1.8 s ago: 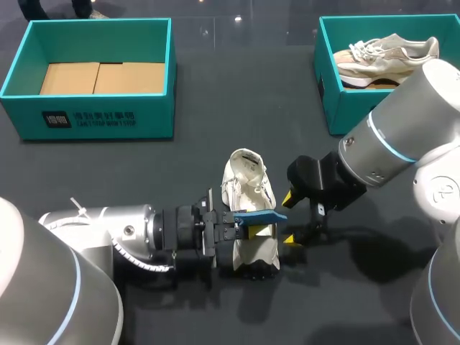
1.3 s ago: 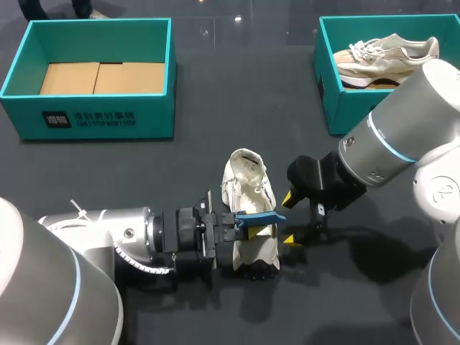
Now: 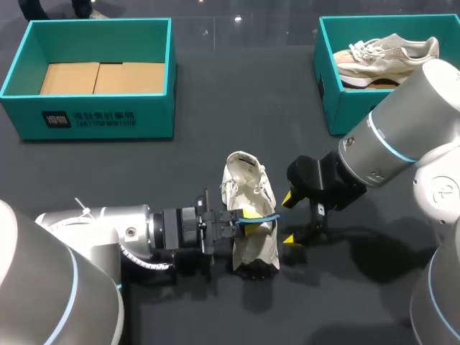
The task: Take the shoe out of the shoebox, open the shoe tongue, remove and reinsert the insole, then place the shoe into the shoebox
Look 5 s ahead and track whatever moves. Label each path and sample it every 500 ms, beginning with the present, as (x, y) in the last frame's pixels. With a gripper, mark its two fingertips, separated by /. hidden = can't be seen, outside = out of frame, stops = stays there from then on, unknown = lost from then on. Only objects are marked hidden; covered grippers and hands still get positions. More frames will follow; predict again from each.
blue and black insole: (256, 222) (255, 222) (255, 218) (256, 219) (257, 220) (258, 222) (258, 219) (256, 217) (255, 215) (255, 213) (254, 211)
robot's left gripper: (262, 220)/(262, 223) (260, 220)/(260, 223) (258, 219)/(259, 221) (260, 215)/(261, 221) (258, 213)/(259, 222) (262, 214)/(263, 225) (267, 218)/(268, 220) (261, 219)/(261, 221) (258, 218)/(259, 220) (262, 216)/(262, 219) (267, 212)/(267, 221)

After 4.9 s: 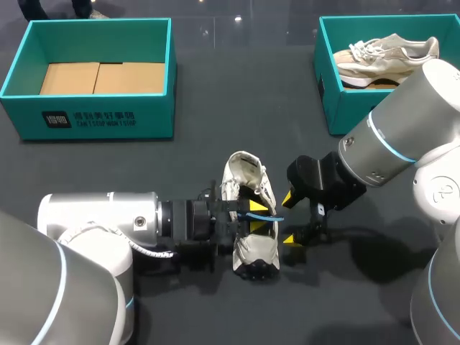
robot's left gripper: (266, 212)/(267, 221) (268, 217)/(268, 220) (262, 220)/(262, 222) (260, 217)/(260, 219) (262, 209)/(262, 221) (261, 213)/(261, 225) (265, 220)/(265, 223) (257, 221)/(257, 223) (263, 212)/(262, 224) (268, 215)/(267, 228) (263, 222)/(263, 224)

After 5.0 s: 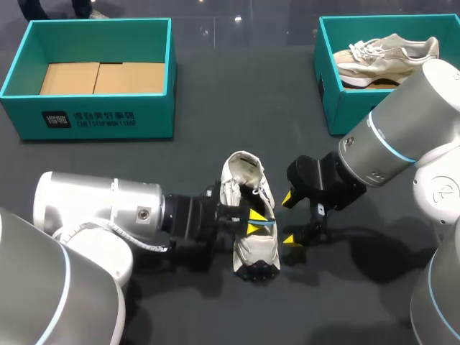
robot's left gripper: (263, 222)/(263, 224) (257, 220)/(257, 222) (262, 213)/(260, 227) (260, 223)/(259, 227) (260, 223)/(259, 226) (259, 211)/(257, 227) (254, 212)/(249, 228) (238, 217)/(232, 232) (207, 215)/(198, 229) (166, 190)/(154, 202) (145, 181)/(145, 182)
robot's right gripper: (287, 244)/(285, 210) (287, 244)/(285, 210) (287, 244)/(285, 210) (287, 244)/(285, 210) (287, 244)/(285, 210) (287, 244)/(285, 210) (288, 243)/(287, 209) (307, 239)/(306, 205) (327, 234)/(323, 200) (333, 234)/(330, 200) (353, 236)/(353, 202)

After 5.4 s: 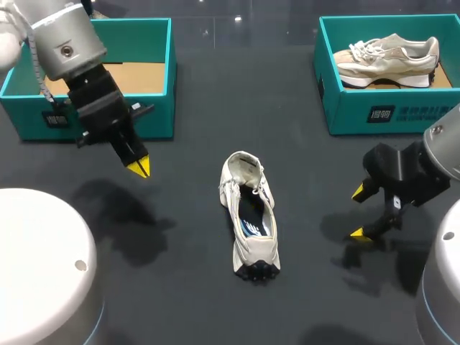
robot's left gripper: (146, 176)/(146, 176) (184, 176)/(184, 176) (207, 179)/(207, 179) (228, 189)/(228, 189) (243, 204)/(243, 204) (249, 217)/(249, 217) (241, 224)/(241, 224) (245, 235)/(245, 235) (242, 233)/(242, 233) (245, 240)/(245, 240) (251, 239)/(251, 239)

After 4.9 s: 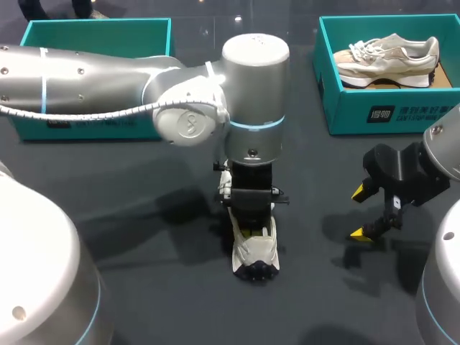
robot's left gripper: (250, 238)/(250, 238) (250, 251)/(250, 251) (258, 238)/(258, 238) (243, 244)/(243, 244) (256, 242)/(256, 242) (259, 222)/(259, 222) (252, 217)/(252, 217) (260, 215)/(244, 217) (272, 214)/(232, 220) (271, 201)/(231, 207) (265, 183)/(226, 190)

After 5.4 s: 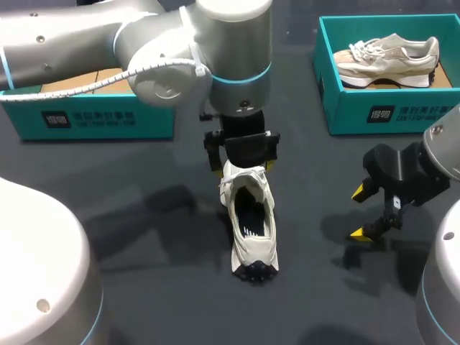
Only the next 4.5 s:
robot's left gripper: (263, 166)/(223, 174) (255, 144)/(228, 149) (255, 147)/(236, 150) (257, 169)/(242, 171) (253, 196)/(240, 198) (250, 193)/(239, 195) (259, 210)/(249, 212) (252, 219)/(243, 221) (260, 206)/(238, 213) (260, 199)/(217, 216)

